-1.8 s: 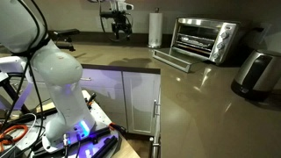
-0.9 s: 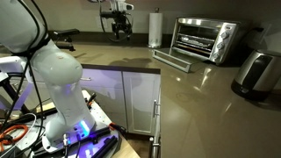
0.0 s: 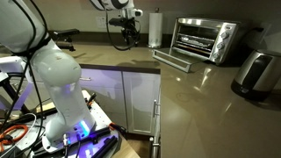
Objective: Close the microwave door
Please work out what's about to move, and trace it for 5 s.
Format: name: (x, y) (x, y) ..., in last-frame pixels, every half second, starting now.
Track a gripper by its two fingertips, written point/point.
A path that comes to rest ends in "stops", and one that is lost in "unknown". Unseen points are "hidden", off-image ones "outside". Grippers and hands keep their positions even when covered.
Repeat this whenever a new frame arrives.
gripper: (136, 47)/(129, 45) (139, 49)/(135, 48) (139, 49)/(136, 48) (138, 49)/(138, 49) (147, 52)/(146, 52) (152, 52)/(151, 52) (155, 51)/(155, 51) (160, 54)/(160, 54) (164, 56)/(164, 56) (163, 60)/(163, 60) (164, 62)/(164, 62)

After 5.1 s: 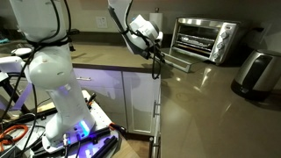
glass toaster oven door: (180, 57) (180, 57) (180, 57) (180, 56) (180, 55) (181, 54) (181, 54) (181, 52) (182, 51) (183, 49) (183, 48)
gripper: (164, 62)/(164, 61) (168, 61)/(168, 61) (170, 60)/(170, 60) (172, 58)/(172, 58) (172, 56)/(172, 56) (173, 54)/(173, 54) (175, 53)/(175, 53) (178, 52)/(178, 52) (180, 49)/(180, 49) (181, 46)/(181, 46) (181, 44)/(181, 44)

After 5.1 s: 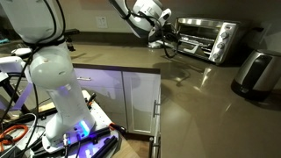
glass toaster oven door: (184, 48) (184, 47) (185, 46) (186, 45) (186, 44) (187, 43) (186, 44) (184, 47) (183, 49) (182, 53) (180, 56)
gripper: (181, 44)/(181, 44) (179, 43)/(179, 43) (180, 41)/(180, 41) (181, 38)/(180, 38) (181, 37)/(181, 37) (183, 34)/(183, 34) (185, 30)/(185, 30) (186, 30)/(186, 30) (179, 41)/(179, 41) (180, 43)/(180, 43) (177, 46)/(177, 46)

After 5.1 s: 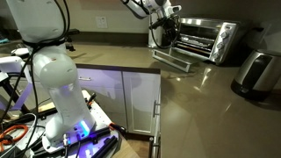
glass toaster oven door: (180, 57) (180, 57) (180, 57) (180, 57) (180, 57) (180, 57) (180, 56) (180, 55) (181, 53) (182, 52) (183, 48)
gripper: (176, 47)/(176, 47) (168, 50)/(168, 50) (159, 54)/(159, 54) (157, 58)/(157, 58) (158, 61)/(158, 61) (164, 60)/(164, 60) (166, 57)/(166, 57) (167, 54)/(167, 54) (171, 51)/(171, 51) (174, 50)/(174, 50) (177, 44)/(177, 44)

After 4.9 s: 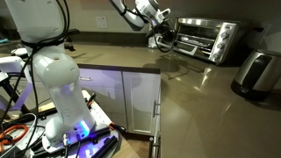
glass toaster oven door: (183, 48) (184, 46) (185, 46) (186, 45) (186, 44) (187, 43) (188, 42) stops
gripper: (177, 45)/(177, 45) (179, 41)/(178, 41) (178, 41)/(178, 41) (180, 39)/(180, 39) (182, 37)/(182, 37) (185, 35)/(185, 35) (190, 33)/(190, 33) (193, 29)/(193, 29) (196, 25)/(196, 25) (198, 23)/(198, 23) (190, 28)/(190, 28)

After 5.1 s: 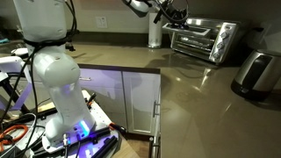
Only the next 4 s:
gripper: (189, 29)/(189, 29) (184, 32)/(184, 32) (184, 27)/(184, 27) (187, 27)/(187, 27) (184, 34)/(184, 34) (189, 31)/(189, 31) (194, 26)/(194, 26) (179, 32)/(179, 32) (163, 35)/(163, 35)

